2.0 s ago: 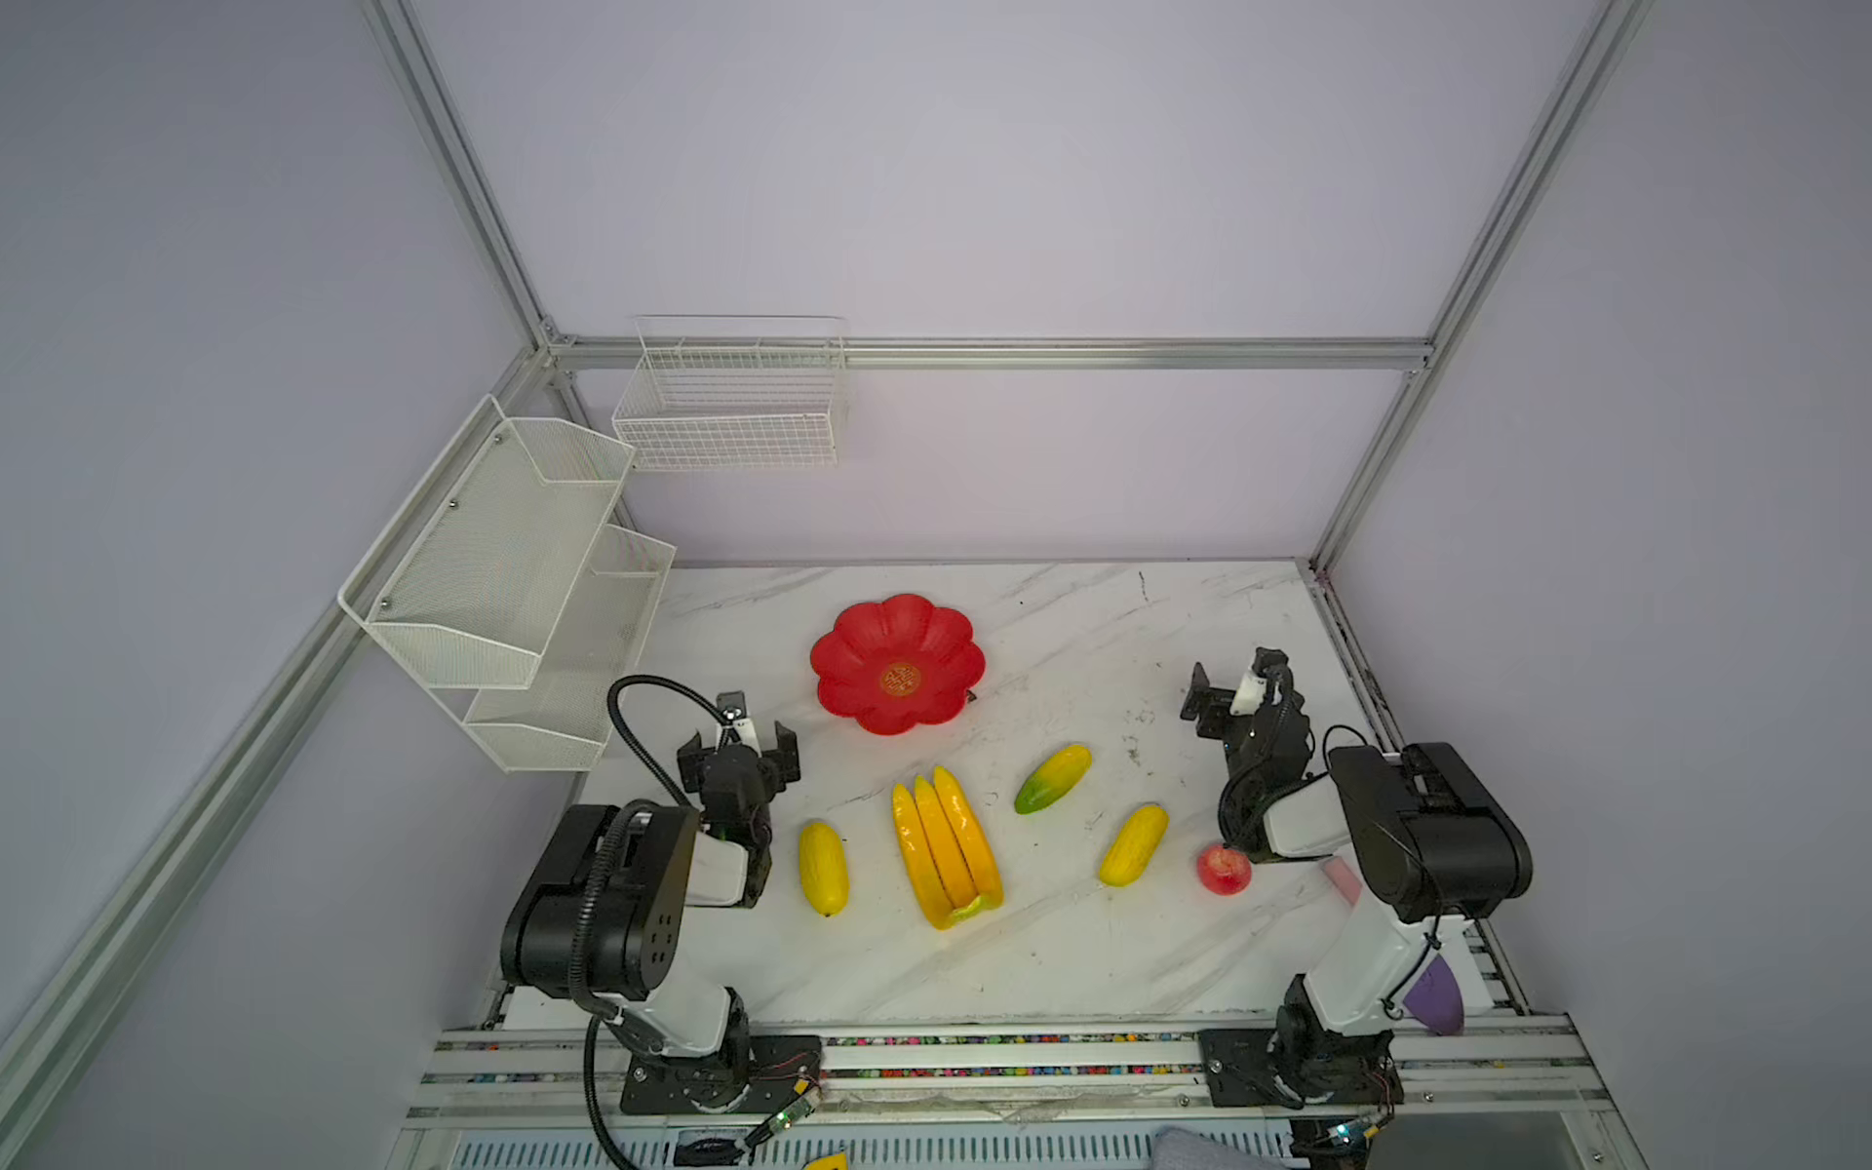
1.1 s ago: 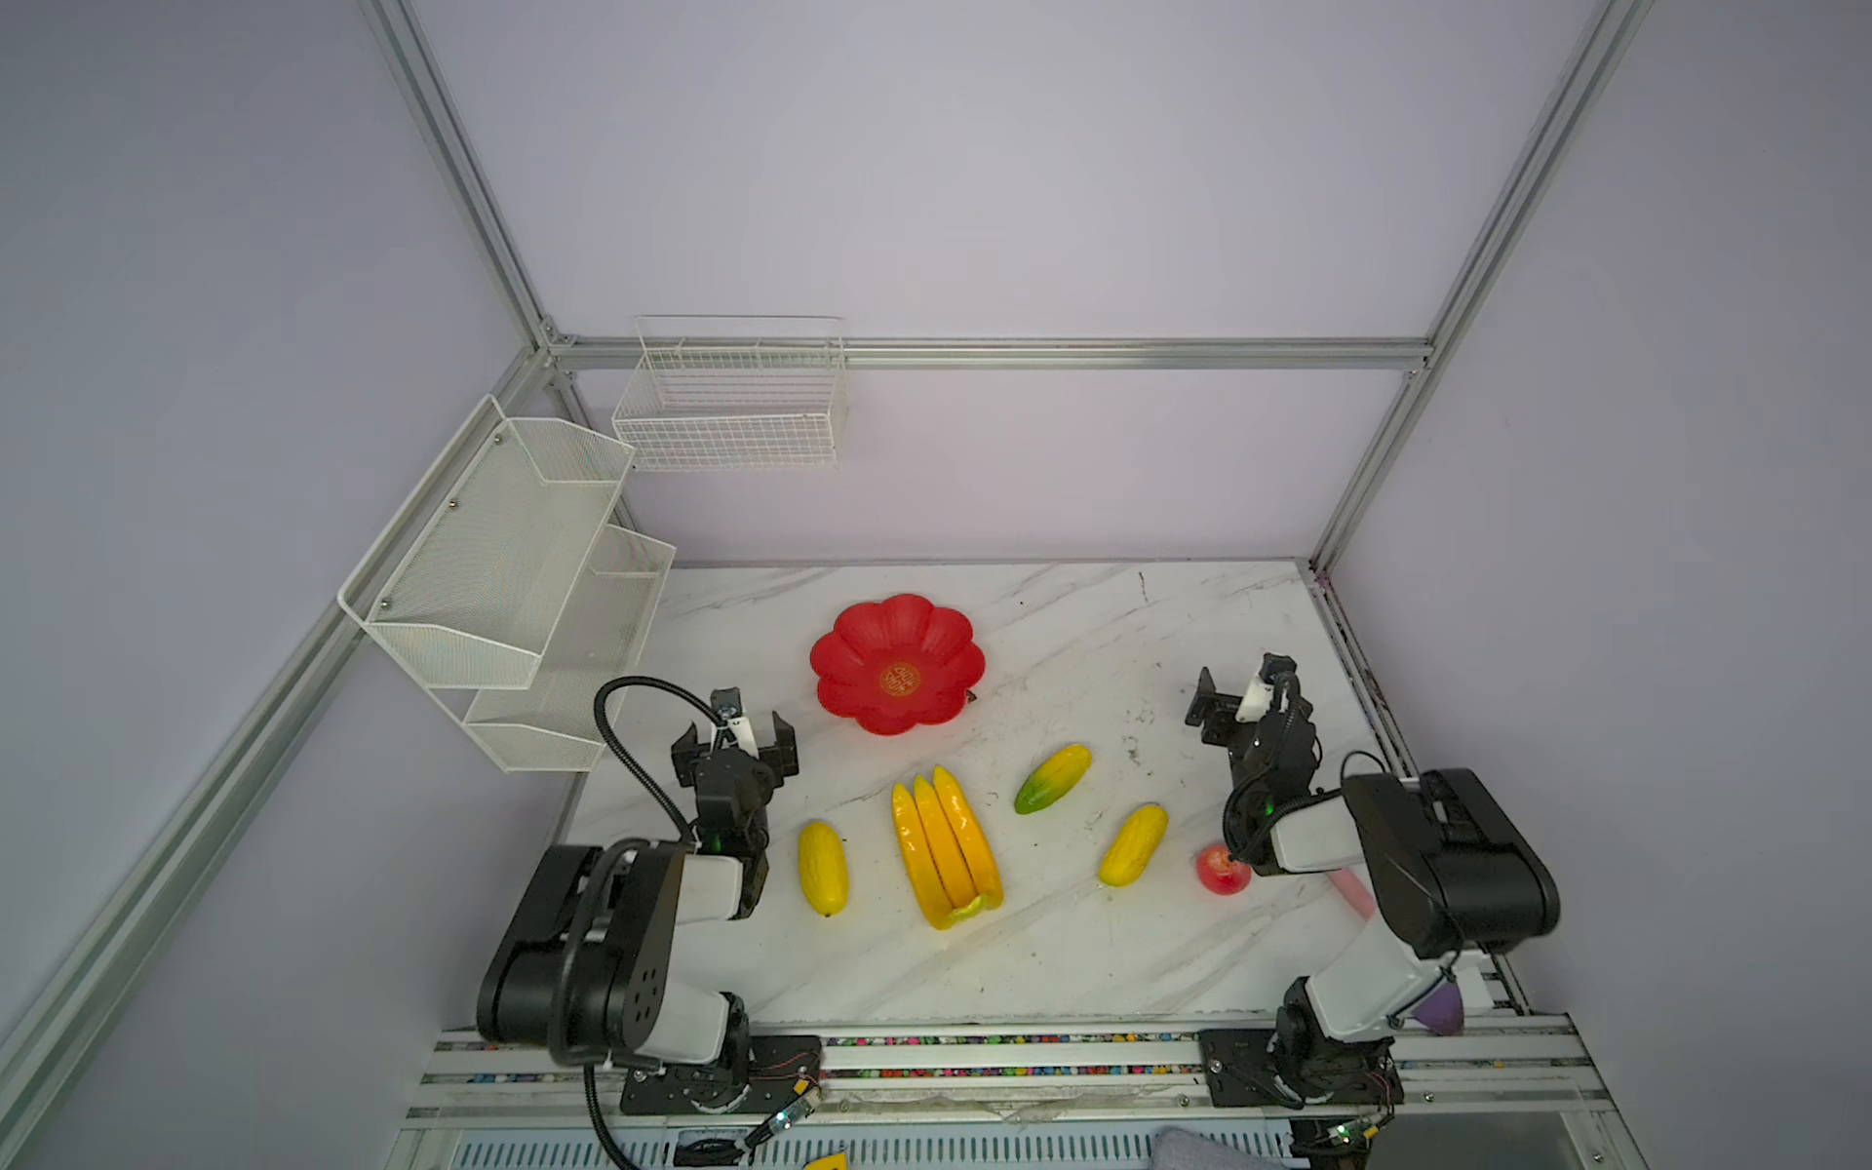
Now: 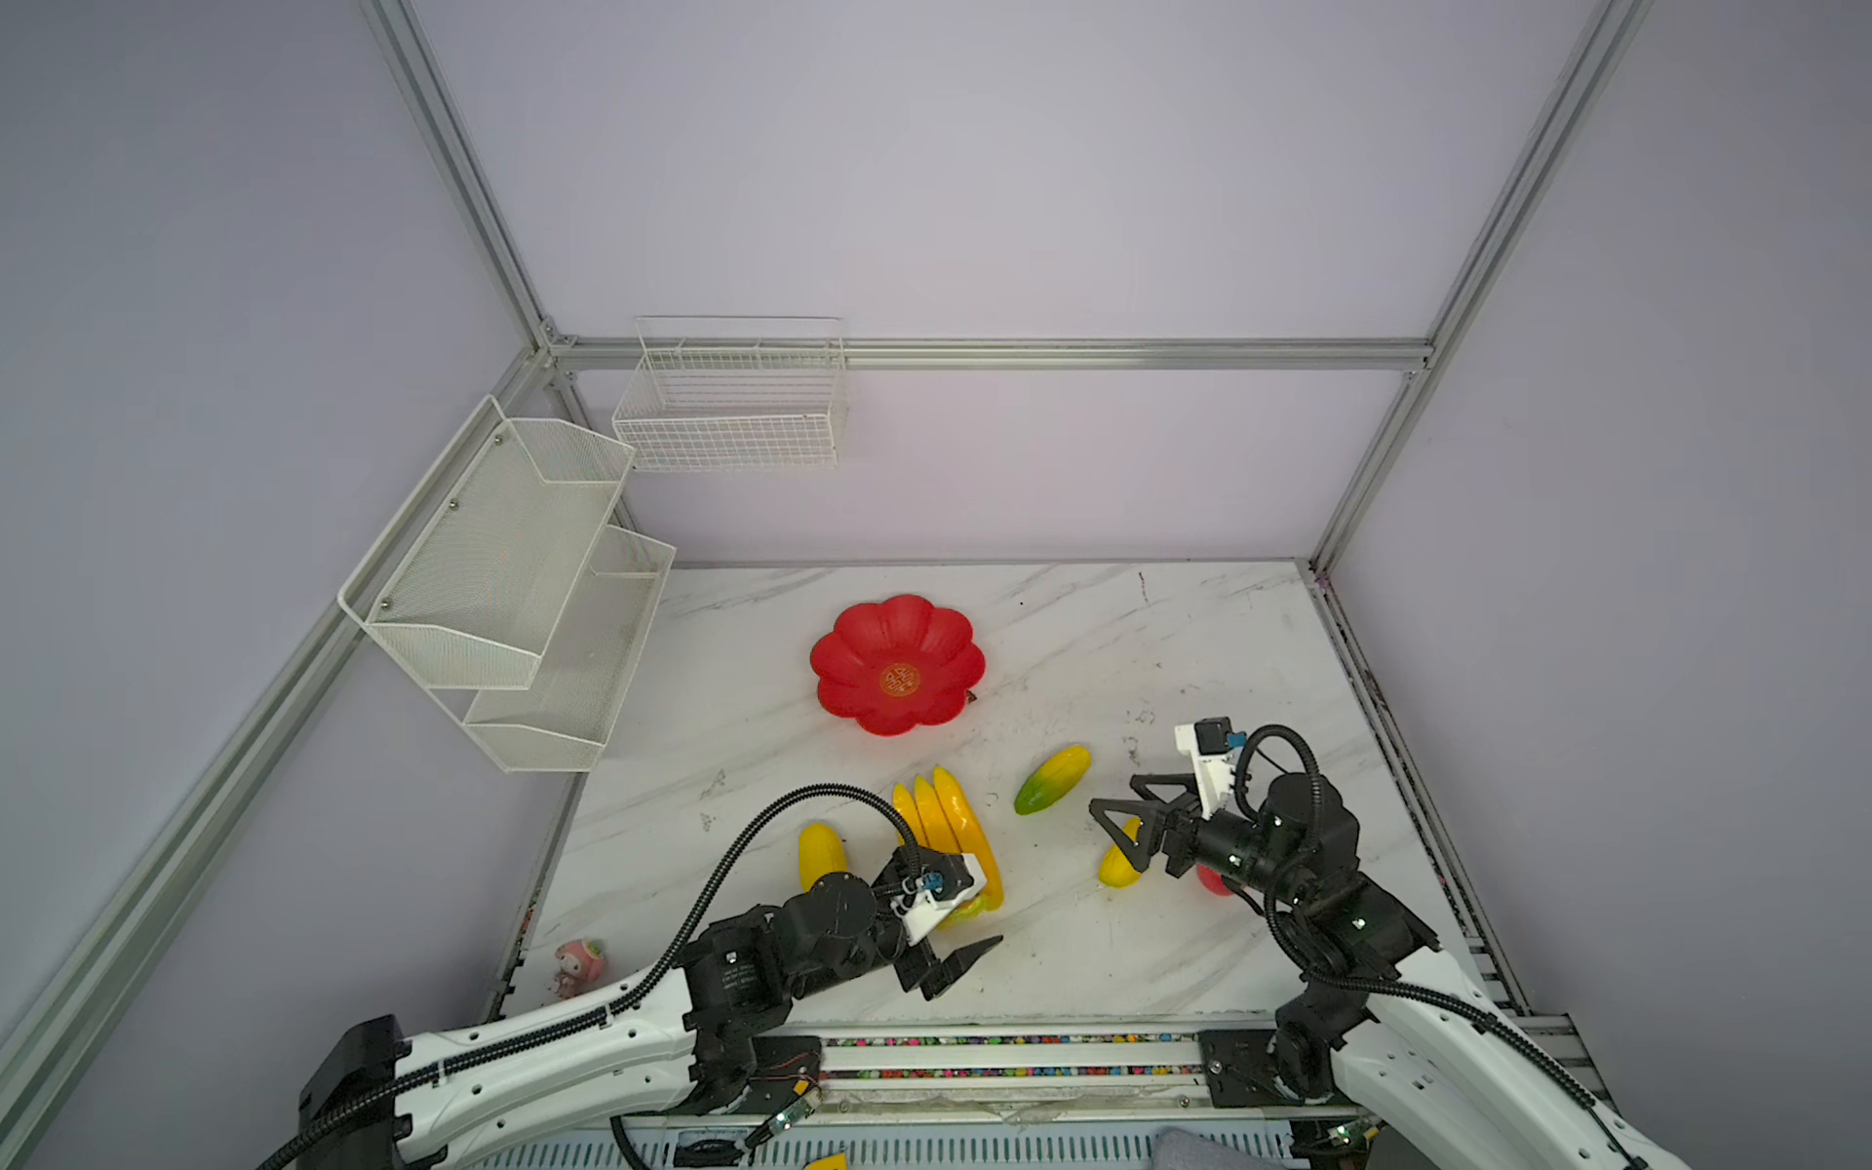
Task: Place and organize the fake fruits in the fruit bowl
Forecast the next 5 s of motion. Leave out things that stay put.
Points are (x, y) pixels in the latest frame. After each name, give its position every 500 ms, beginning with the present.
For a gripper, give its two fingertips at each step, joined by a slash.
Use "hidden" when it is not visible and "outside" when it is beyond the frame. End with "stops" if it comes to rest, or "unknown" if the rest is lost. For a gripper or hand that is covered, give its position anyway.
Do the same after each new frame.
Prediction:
yellow banana bunch: (945, 845) (945, 845) (945, 845) (942, 837) (924, 784) (866, 635) (880, 643) (893, 652) (898, 664) stops
robot's left gripper: (964, 864)/(998, 937) (968, 870)/(997, 930) (967, 886)/(988, 924) (977, 894)/(979, 897) (961, 835)/(963, 838) (930, 650)/(932, 651) (937, 637)/(940, 638) (943, 646)/(947, 647) (935, 643)/(956, 649) (928, 618)/(971, 630) (850, 688)/(899, 692)
robot's right gripper: (1092, 803)/(1132, 782) (1083, 814)/(1121, 796) (1081, 809)/(1117, 792) (1078, 809)/(1114, 793) (1052, 732)/(1092, 714) (1012, 694)/(1046, 671) (1011, 721)/(1041, 691) (1010, 723)/(1040, 694) (1010, 724)/(1040, 694) (1010, 724)/(1040, 694) (977, 779)/(1008, 731)

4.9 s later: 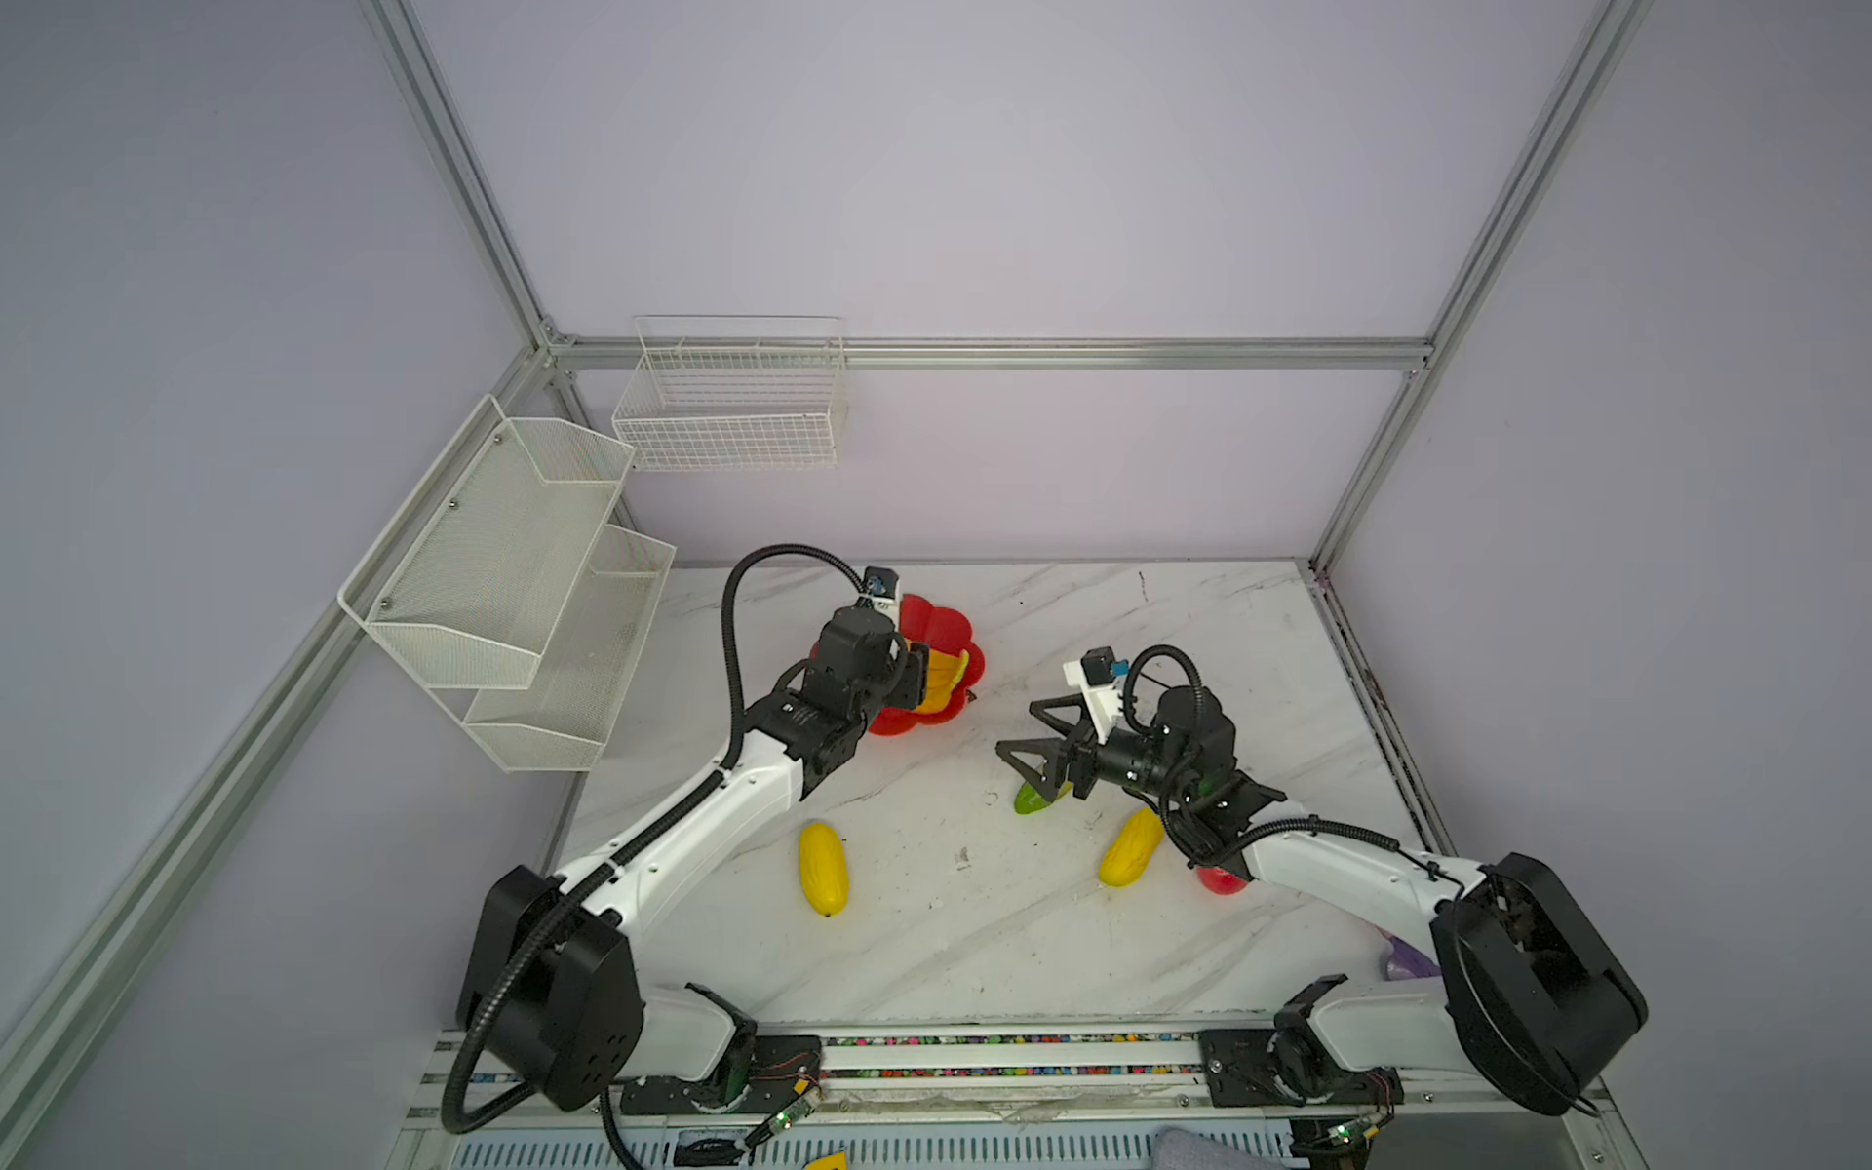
yellow mango: (825, 866) (825, 866) (828, 866) hidden hidden hidden hidden hidden hidden (875, 693) (875, 693)
robot's left gripper: (874, 642)/(923, 650) (793, 843)/(845, 834) (805, 867)/(855, 856) (817, 853)/(850, 846) (851, 703)/(879, 690) (863, 679)/(885, 660) (854, 700)/(874, 677) (852, 701)/(877, 673) (852, 697)/(881, 667) (913, 696)/(958, 695) (1016, 783)/(1050, 818)
robot's right gripper: (998, 748)/(1030, 710) (943, 852)/(966, 784) (939, 864)/(960, 797) (943, 840)/(971, 778) (979, 781)/(1021, 739) (989, 762)/(1032, 724) (989, 762)/(1031, 724) (985, 768)/(1027, 732) (988, 765)/(1030, 731) (1082, 709)/(1121, 713) (1097, 710)/(1136, 714)

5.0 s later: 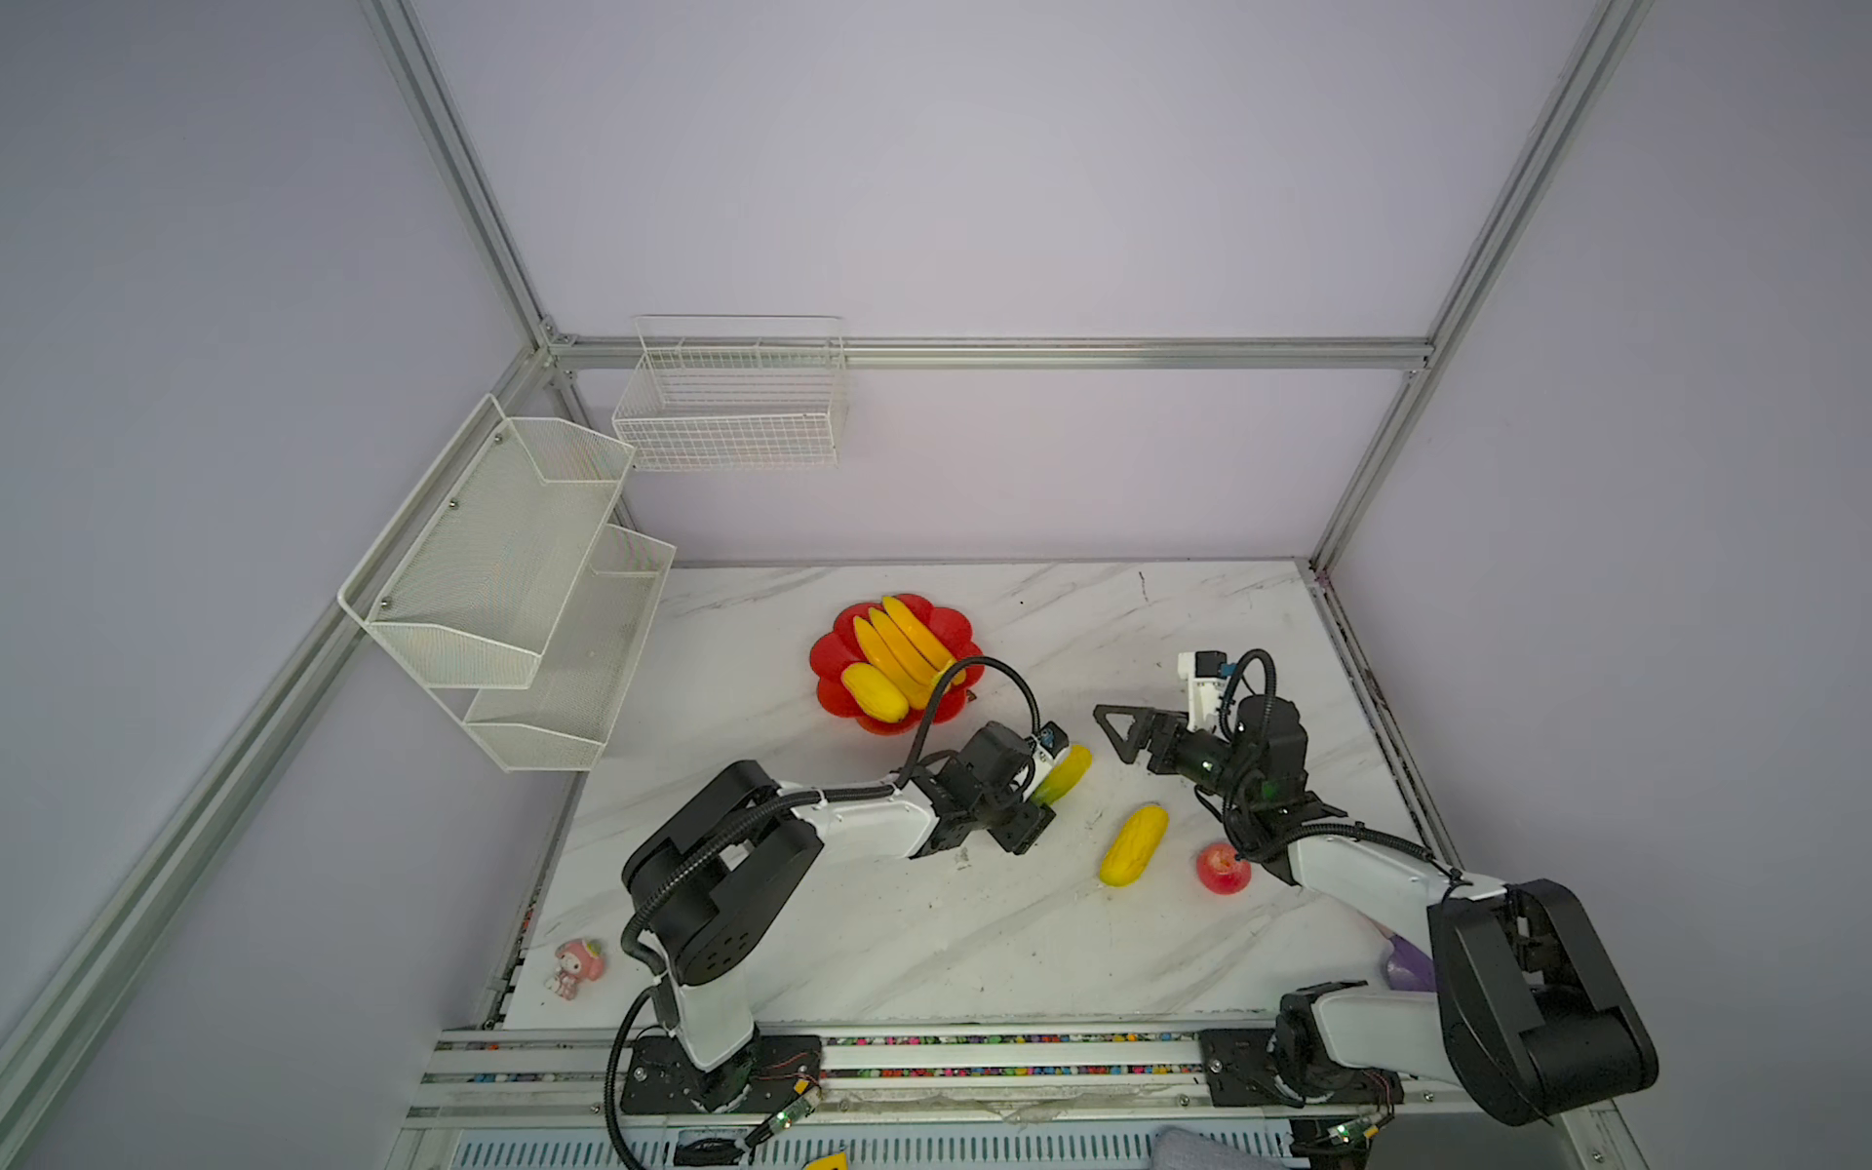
green-yellow mango: (1053, 778) (1058, 778) (1063, 771) (1032, 708) (890, 639) hidden hidden hidden hidden hidden (839, 664)
robot's left gripper: (1016, 783)/(1050, 818) (1045, 759)/(1076, 791) (1050, 763)/(1069, 783) (1037, 699)/(1059, 715) (874, 621)/(899, 625) (840, 655)/(863, 659) (833, 631)/(855, 635) (831, 642)/(858, 648) (827, 646)/(862, 654) (874, 608)/(918, 620) (1064, 777)/(1102, 816)
robot's right gripper: (1097, 710)/(1136, 714) (1104, 710)/(1144, 716) (1104, 711)/(1144, 715) (1104, 714)/(1140, 712) (1041, 749)/(1069, 719) (1032, 756)/(1060, 727) (1030, 757)/(1059, 728) (1028, 755)/(1057, 726) (1028, 755)/(1057, 726) (1069, 721)/(1100, 710) (1149, 738)/(1177, 748)

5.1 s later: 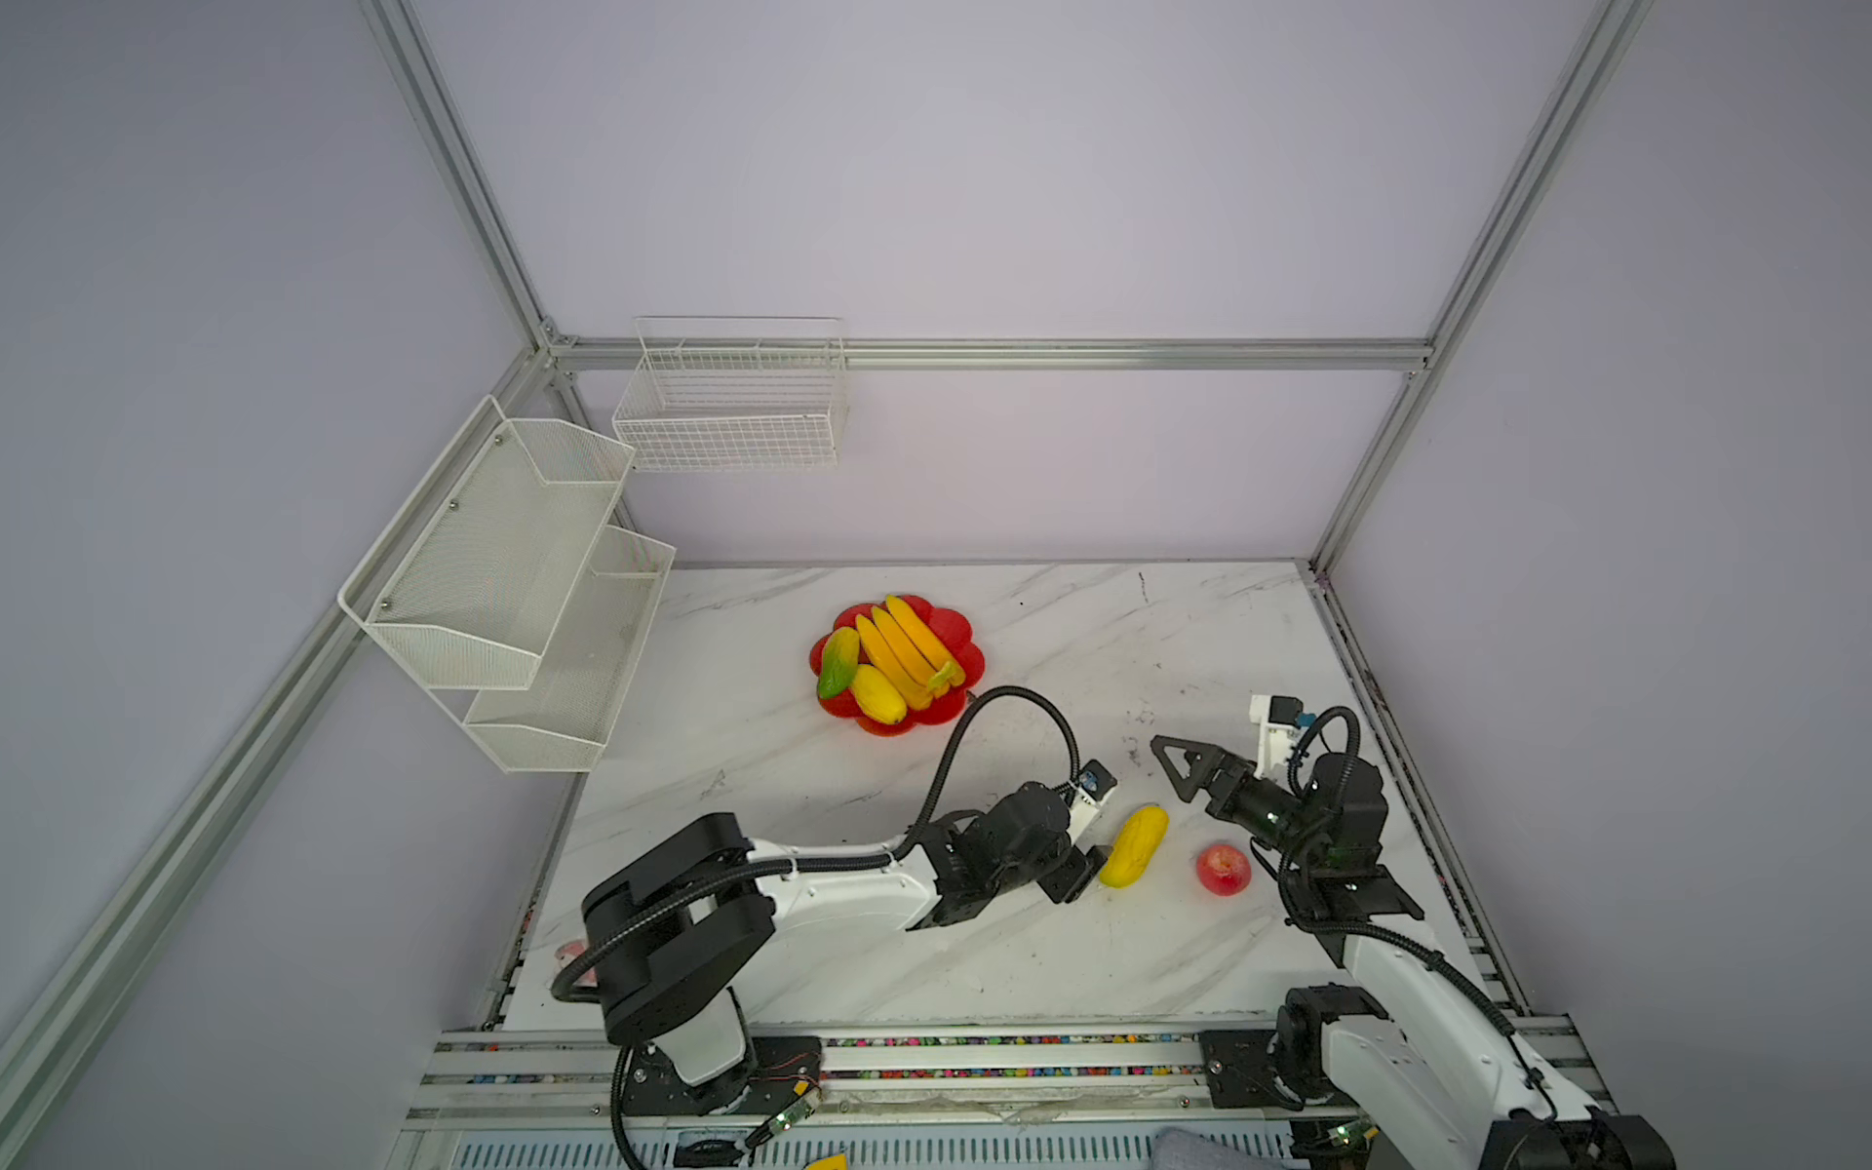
oblong yellow fruit: (1132, 842) (1136, 842) (1141, 842) (1151, 840) (1078, 706) (986, 591) (954, 589) (946, 599) (939, 608) hidden hidden
robot's left gripper: (1072, 809)/(1108, 848) (1101, 829)/(1138, 866) (1116, 834)/(1151, 867) (1135, 839)/(1152, 856) (1079, 712)/(1098, 721) (982, 569)/(999, 566) (955, 595)/(970, 589) (945, 602)/(960, 595) (935, 613)/(953, 603) (931, 622)/(958, 608) (922, 599)/(962, 583)
robot's right gripper: (1156, 740)/(1188, 753) (1175, 752)/(1216, 778) (1176, 756)/(1218, 784) (1174, 757)/(1218, 784) (1167, 687)/(1209, 712) (1058, 691)/(1098, 684) stops

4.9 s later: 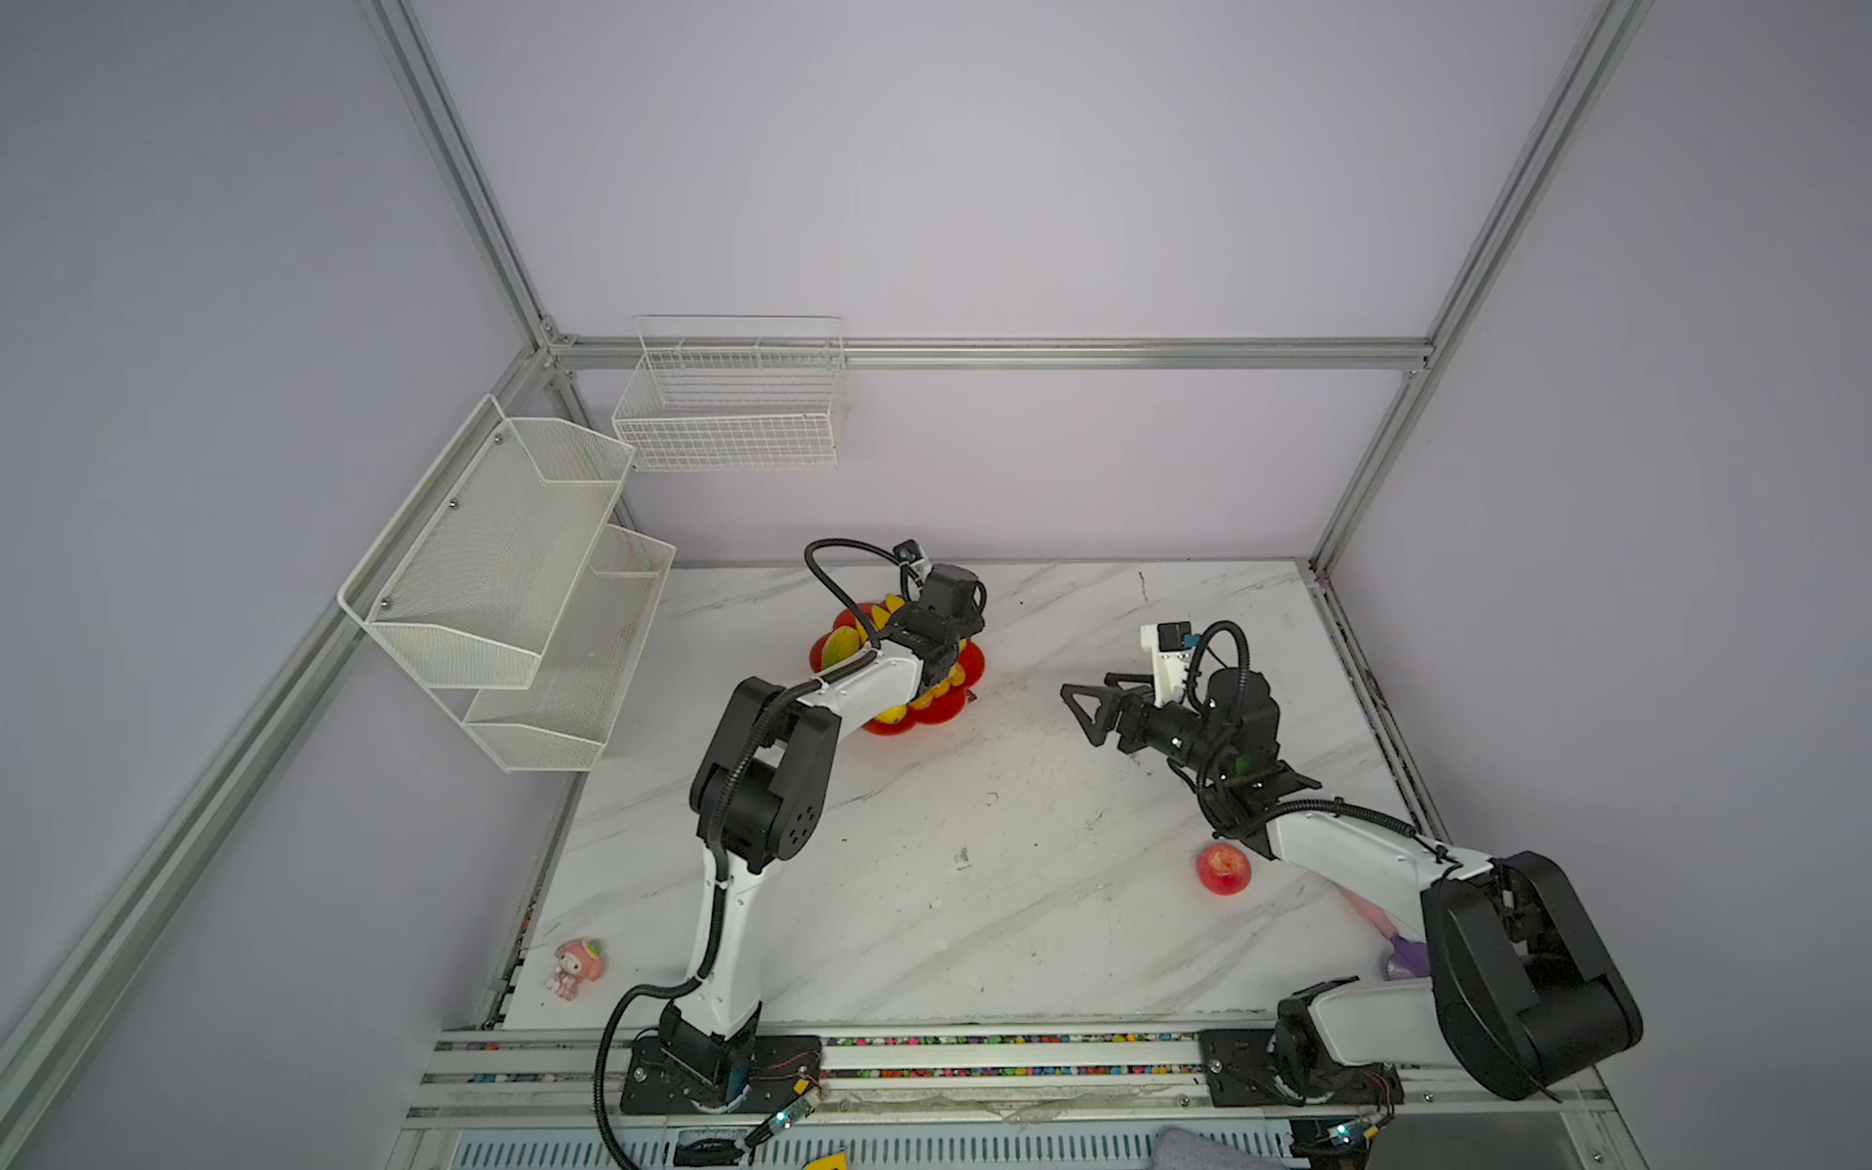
red apple: (1223, 869) (1223, 869) (1223, 869) (1223, 869) (1223, 869) (1220, 866) (1220, 866) (1189, 835) (1130, 768) hidden hidden
robot's left gripper: (926, 610)/(962, 594) (982, 612)/(1036, 620) (1172, 830)/(1199, 897) (1178, 853)/(1202, 920) (1210, 836)/(1236, 901) (1222, 833)/(1241, 874) (1210, 826)/(1236, 886) (1215, 840)/(1237, 886) (1120, 748)/(1149, 787) (918, 649)/(962, 662) (879, 628)/(921, 632)
robot's right gripper: (1064, 689)/(1107, 678) (1165, 677)/(1203, 697) (1237, 697)/(1274, 732) (1244, 703)/(1278, 740) (1252, 704)/(1286, 740) (1252, 706)/(1287, 742) (1250, 712)/(1285, 748) (1250, 713)/(1285, 749) (1221, 709)/(1257, 737) (1042, 710)/(1083, 704) (1040, 727)/(1080, 712)

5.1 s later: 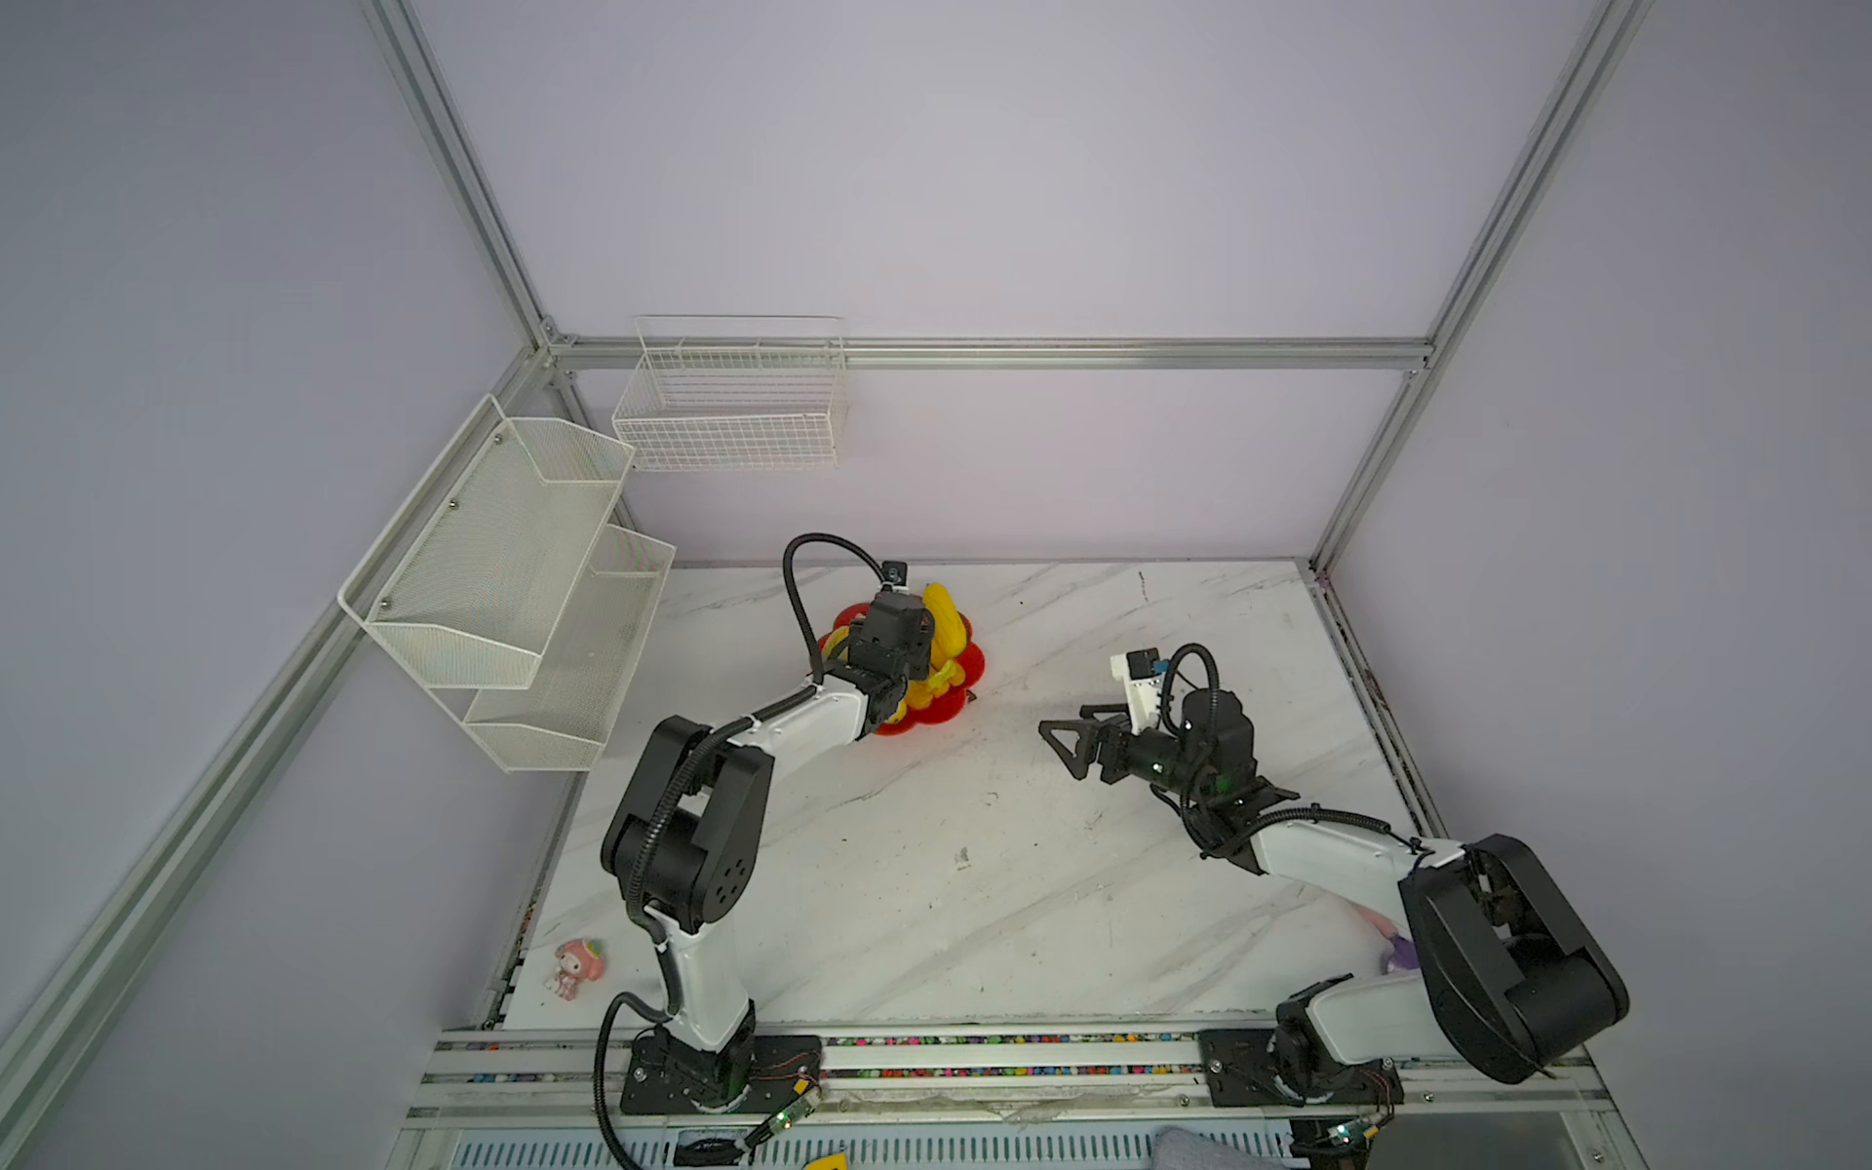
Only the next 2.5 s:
robot's left gripper: (875, 630)/(917, 633) (875, 650)/(920, 653) (869, 622)/(922, 624) (759, 679)/(837, 673) (670, 779)/(746, 754) (704, 748)/(775, 737)
robot's right gripper: (1040, 727)/(1081, 712) (1041, 726)/(1082, 710) (1042, 725)/(1083, 709) (1123, 690)/(1174, 692) (1264, 679)/(1331, 710) (1207, 690)/(1276, 702)

